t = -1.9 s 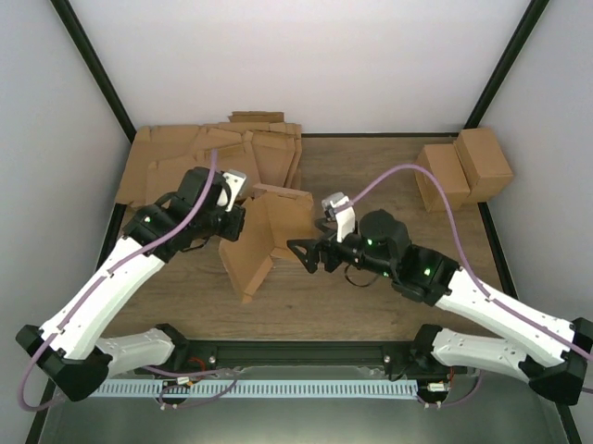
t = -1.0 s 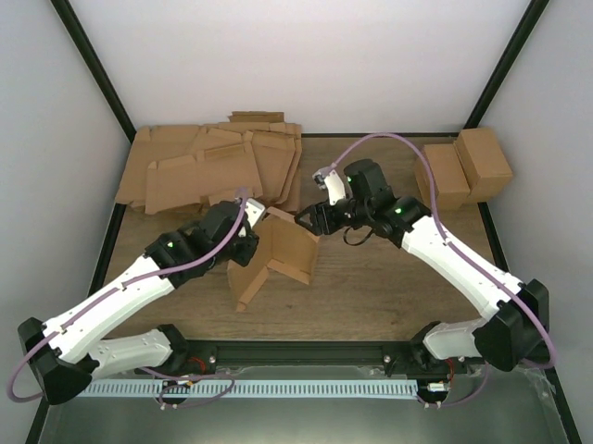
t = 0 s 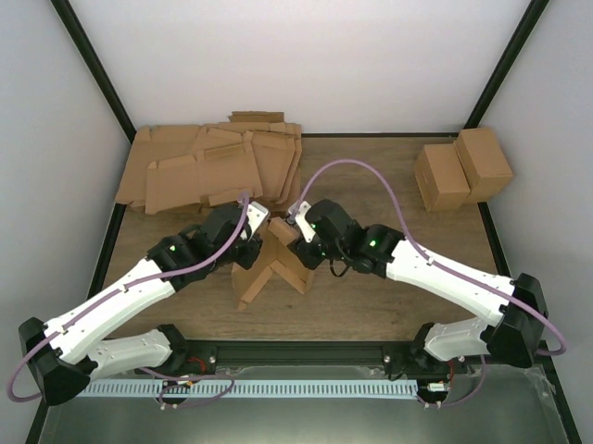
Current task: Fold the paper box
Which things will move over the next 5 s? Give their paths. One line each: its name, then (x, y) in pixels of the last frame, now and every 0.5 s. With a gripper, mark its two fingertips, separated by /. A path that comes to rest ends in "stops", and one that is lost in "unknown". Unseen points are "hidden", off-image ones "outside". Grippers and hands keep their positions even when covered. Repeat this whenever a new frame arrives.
brown cardboard box: (271, 257) (275, 257) (282, 256) (284, 255) (283, 254) (282, 256) (279, 258) (278, 264) (277, 269) (286, 257) (289, 259)
robot's left gripper: (258, 235)/(258, 236) (267, 233)/(267, 233) (272, 231)/(272, 231) (271, 230)/(272, 230) (270, 229)/(270, 230) (268, 232)/(269, 232) (270, 231)/(271, 231) (273, 230)/(273, 230) (266, 214)/(283, 226) (227, 196)/(262, 207) (223, 237)/(255, 244)
robot's right gripper: (289, 247)/(302, 235) (297, 252)/(312, 237) (293, 251)/(323, 223) (295, 236)/(320, 216) (304, 228)/(321, 218) (305, 238)/(316, 231) (305, 239)/(315, 230) (308, 237)/(318, 229) (315, 242)/(319, 239) (328, 252)/(330, 251) (326, 267)/(335, 265)

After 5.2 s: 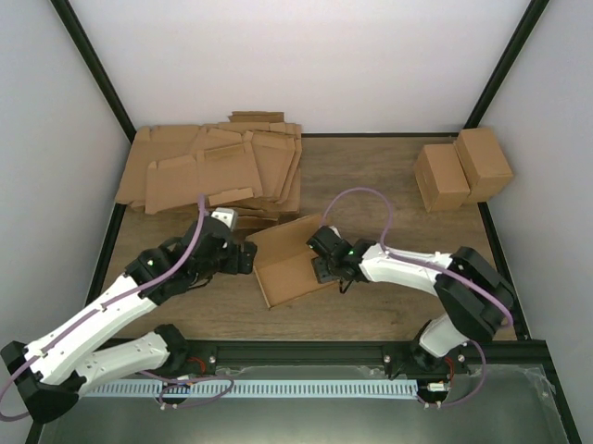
brown cardboard box: (291, 260) (292, 260) (292, 259) (292, 259) (292, 259) (292, 259) (292, 257) (293, 256) (292, 259) (288, 256) (286, 244)
robot's left gripper: (220, 242)/(256, 248) (220, 252)/(254, 253) (220, 258)/(253, 254) (225, 255)/(258, 252) (228, 252)/(251, 251) (237, 254)/(255, 253) (246, 249)/(259, 249) (252, 245)/(256, 245) (259, 249)/(259, 248) (264, 260)/(264, 260) (234, 240)/(256, 238)
robot's right gripper: (318, 268)/(339, 262) (311, 257)/(342, 249) (323, 241)/(353, 236) (323, 233)/(352, 227) (329, 229)/(352, 223) (321, 229)/(340, 219) (317, 225)/(333, 215) (321, 223)/(324, 221) (330, 231)/(331, 231) (326, 242)/(326, 242) (327, 236)/(329, 236)

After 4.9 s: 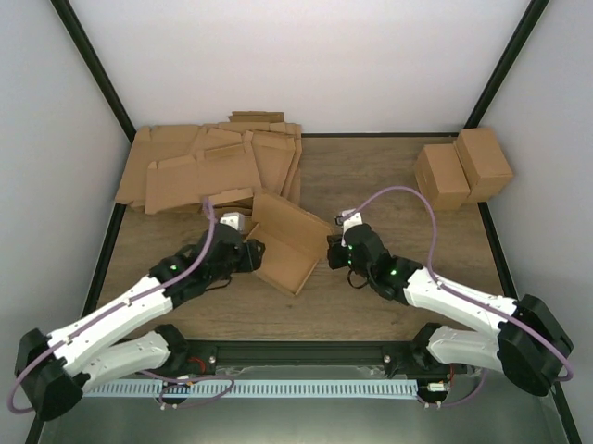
brown cardboard box: (286, 242) (285, 245) (284, 245) (281, 243) (281, 240) (287, 240) (292, 238) (294, 241) (296, 247) (296, 251) (295, 255)
robot's left gripper: (246, 247)/(264, 246) (235, 223)/(260, 227) (230, 204)/(256, 210) (252, 205)/(260, 208) (253, 208)/(254, 208) (259, 220)/(259, 220) (260, 223)/(260, 223) (261, 229)/(263, 229) (249, 232)/(271, 230) (268, 211)/(289, 225) (281, 220)/(291, 236)
robot's right gripper: (328, 238)/(330, 238) (326, 237)/(328, 236) (324, 238)/(326, 237) (322, 233)/(324, 232) (321, 228)/(323, 227) (329, 223)/(329, 223) (327, 223)/(328, 223) (329, 227)/(329, 227) (329, 232)/(329, 232) (324, 234)/(325, 233) (322, 235)/(322, 235)

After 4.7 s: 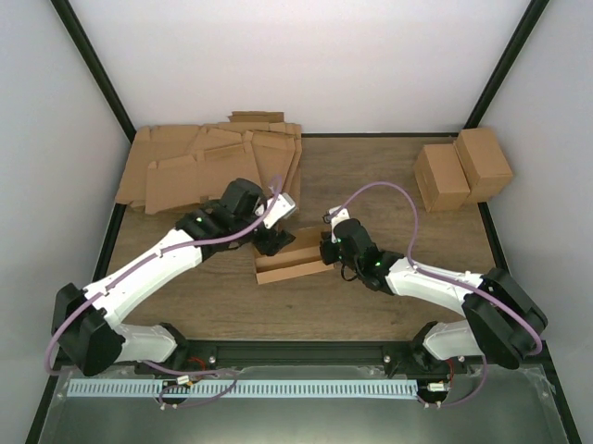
brown cardboard box: (295, 253) (296, 257) (297, 259) (299, 261) (300, 262) (301, 262) (306, 262) (309, 255) (314, 259) stops
robot's left gripper: (279, 221)/(293, 238) (285, 225)/(291, 235) (296, 238)/(296, 238) (300, 242)/(300, 242) (301, 241)/(301, 242) (302, 242)/(302, 242) (307, 246)/(307, 247) (316, 255)/(317, 256) (317, 259)/(321, 268) (313, 255)/(320, 264) (270, 249)/(294, 250)
robot's right gripper: (323, 234)/(323, 234) (322, 235)/(322, 235) (322, 237)/(325, 236) (321, 244)/(335, 240) (318, 250)/(345, 244) (325, 274)/(346, 277) (313, 276)/(323, 278) (309, 270)/(320, 271) (317, 274)/(337, 275) (325, 272)/(349, 276) (338, 238)/(367, 240)

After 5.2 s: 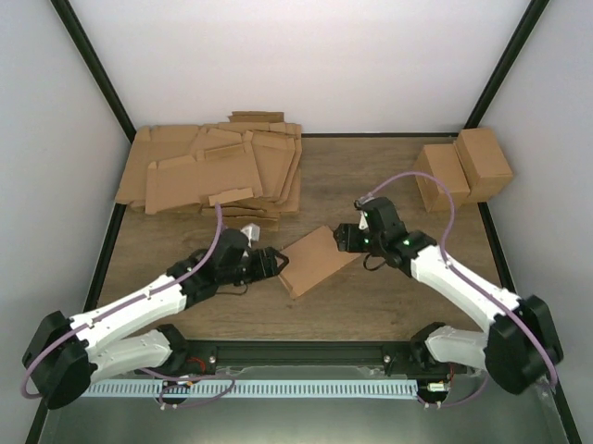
robot's left gripper: (271, 267)/(289, 260) (283, 286)/(291, 280) (288, 288)/(293, 284) (286, 289)/(289, 287) (274, 286)/(283, 281) (280, 292)/(286, 289) (284, 291)/(285, 290) (281, 288)/(282, 288) (275, 283)/(277, 282) (269, 272)/(279, 267) (266, 261)/(276, 252)
robot's right gripper: (335, 233)/(357, 234) (332, 240)/(346, 240) (333, 247)/(344, 246) (335, 251)/(343, 251) (337, 250)/(350, 250) (338, 256)/(349, 256) (338, 256)/(346, 257) (342, 268)/(351, 269) (340, 268)/(350, 271) (332, 262)/(347, 268) (329, 251)/(347, 263)

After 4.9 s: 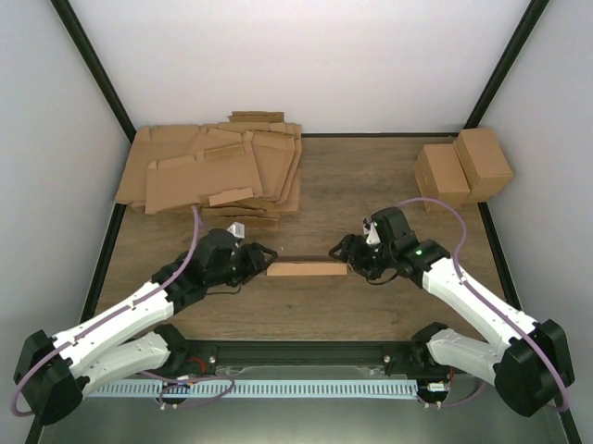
robot's left gripper: (266, 263)/(277, 255) (261, 251)/(268, 240) (259, 247)/(266, 236) (256, 249)/(265, 237) (234, 234)/(253, 222) (241, 245)/(253, 245) (251, 254)/(266, 256) (255, 254)/(265, 255) (249, 252)/(262, 254) (259, 253)/(260, 253) (261, 253)/(261, 253)
robot's right gripper: (329, 253)/(347, 265) (327, 241)/(342, 256) (323, 234)/(340, 249) (325, 230)/(343, 244) (338, 227)/(359, 236) (343, 238)/(355, 236) (333, 252)/(348, 248) (337, 249)/(347, 247) (338, 249)/(344, 248) (339, 249)/(341, 249) (339, 248)/(339, 248)

